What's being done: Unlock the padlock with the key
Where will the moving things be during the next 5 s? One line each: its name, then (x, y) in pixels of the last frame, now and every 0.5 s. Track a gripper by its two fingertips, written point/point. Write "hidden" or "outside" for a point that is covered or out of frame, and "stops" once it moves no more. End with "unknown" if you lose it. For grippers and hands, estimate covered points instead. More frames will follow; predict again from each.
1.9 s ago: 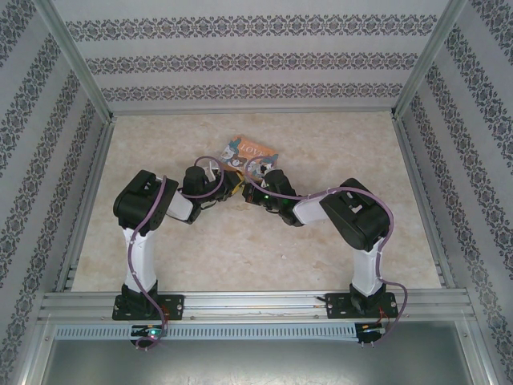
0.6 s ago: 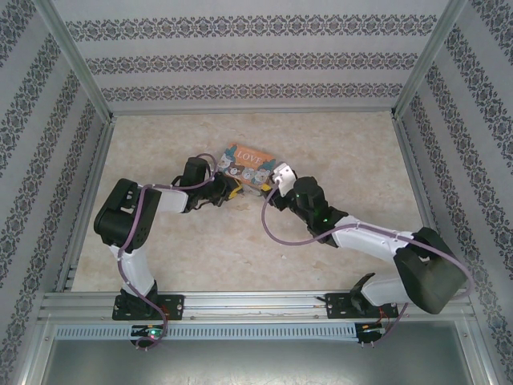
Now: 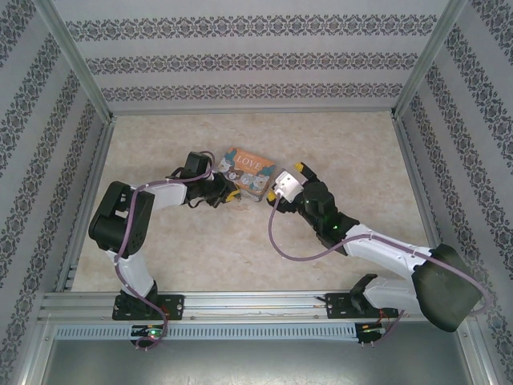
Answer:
robot's right gripper: (272, 189)/(293, 168) (261, 208)/(269, 192) (246, 201)/(250, 190) (242, 204)/(245, 195) (240, 202)/(241, 198) (241, 201)/(241, 201) (240, 198)/(240, 198) (242, 200)/(243, 199) (242, 198)/(242, 198) (242, 199)/(242, 199) (248, 202)/(248, 202)

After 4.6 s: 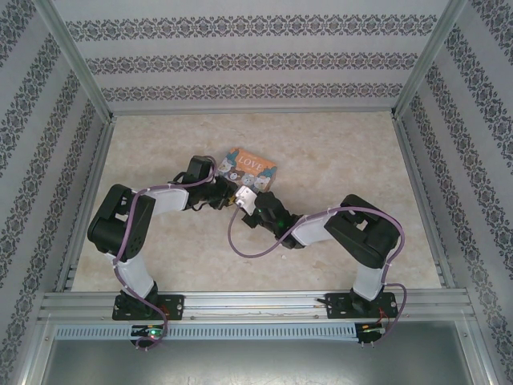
orange LOVE tin box with bears: (247, 172) (257, 171) (267, 170) (270, 167) (270, 164) stops
robot's left gripper: (238, 196)/(240, 193) (227, 192)/(234, 182) (216, 163)/(228, 157) (202, 152)/(217, 148) (193, 148)/(210, 143) (192, 147)/(208, 143) (188, 146)/(206, 141) (203, 136)/(222, 132) (225, 144)/(239, 139) (238, 145)/(249, 139) (240, 155)/(249, 148)
robot's right gripper: (243, 200)/(243, 200) (251, 202)/(251, 202) (272, 197)/(272, 197) (281, 193)/(281, 193) (279, 189)/(279, 189) (277, 191)/(277, 191) (278, 190)/(282, 198) (283, 180)/(296, 193) (295, 173)/(316, 183) (307, 168)/(329, 179) (292, 156)/(312, 167)

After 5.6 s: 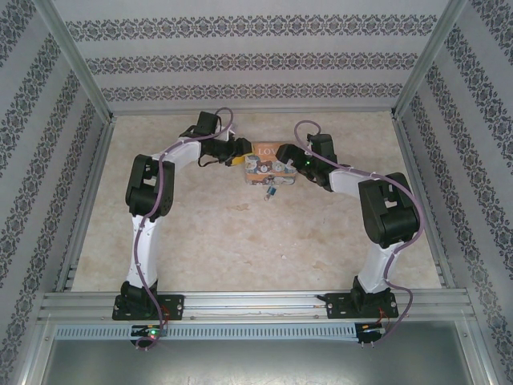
orange LOVE tin box with bears: (270, 164) (267, 167) (260, 173) (258, 175) stops
small blue padlock: (272, 191) (271, 194) (269, 199) stops
small silver key: (268, 197) (266, 199) (265, 205) stops
robot's left gripper: (244, 159)/(253, 153) (242, 168)/(250, 162) (235, 179)/(243, 173) (231, 182)/(241, 175) (221, 175)/(232, 169) (218, 157)/(229, 153) (247, 161)/(256, 158) (249, 169)/(258, 166) stops
robot's right gripper: (280, 153)/(298, 164) (274, 154)/(292, 164) (265, 158)/(283, 166) (262, 159)/(280, 167) (271, 160)/(290, 168) (288, 170)/(306, 179) (288, 186)/(304, 194) (276, 191)/(288, 196) (268, 192)/(277, 196) (262, 190)/(270, 194) (258, 191)/(265, 193)

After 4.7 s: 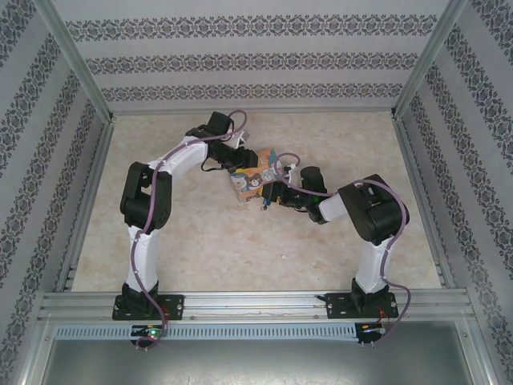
small blue padlock: (267, 201) (266, 201) (264, 201) (264, 202) (264, 202) (265, 201) (266, 199) (268, 197) (268, 194) (269, 192) (269, 190)
small silver key: (265, 208) (264, 208) (261, 209) (261, 210) (263, 210) (264, 209) (265, 206) (265, 204) (266, 202) (266, 199) (266, 197)
robot's right gripper: (259, 191)/(267, 194) (258, 191)/(264, 193) (260, 193)/(263, 194) (261, 194)/(263, 195) (261, 195)/(262, 195) (263, 195)/(263, 195) (267, 194)/(267, 194) (270, 189)/(270, 189) (271, 187)/(271, 187) (271, 185)/(271, 185) (272, 182)/(272, 182)

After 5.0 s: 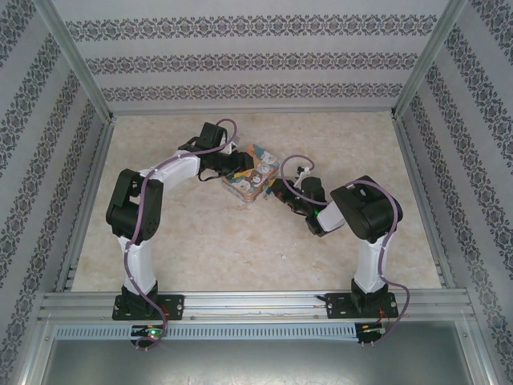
small blue padlock: (269, 190) (269, 188) (273, 184) (288, 182) (294, 194) (300, 207) (300, 217) (291, 223) (288, 225) stops
small silver key: (266, 197) (265, 194) (269, 191) (285, 189) (292, 202) (299, 215) (300, 226) (292, 232) (290, 233) stops
robot's left gripper: (245, 173)/(254, 169) (246, 173)/(254, 168) (245, 172)/(254, 168) (233, 166)/(244, 160) (201, 156)/(222, 155) (181, 158)/(208, 165) (185, 165)/(211, 179) (191, 165)/(215, 185) stops
robot's right gripper: (272, 182)/(272, 182) (273, 179)/(273, 179) (276, 176)/(276, 176) (289, 174)/(289, 174) (296, 188)/(296, 188) (301, 203)/(301, 203) (300, 209)/(300, 209) (288, 218)/(288, 218) (284, 221)/(284, 221) stops

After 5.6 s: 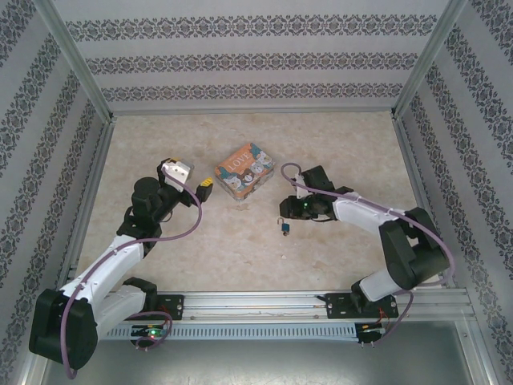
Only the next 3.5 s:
robot's left gripper: (182, 162)/(209, 178) (160, 162)/(191, 169) (151, 168)/(182, 171) (143, 172)/(173, 171) (143, 179)/(172, 178) (151, 180)/(179, 180) (153, 184)/(180, 185) (151, 178)/(179, 178)
robot's right gripper: (282, 212)/(288, 212) (300, 195)/(315, 197) (329, 183)/(356, 188) (336, 180)/(363, 184) (333, 177)/(361, 178) (335, 173)/(363, 174) stops

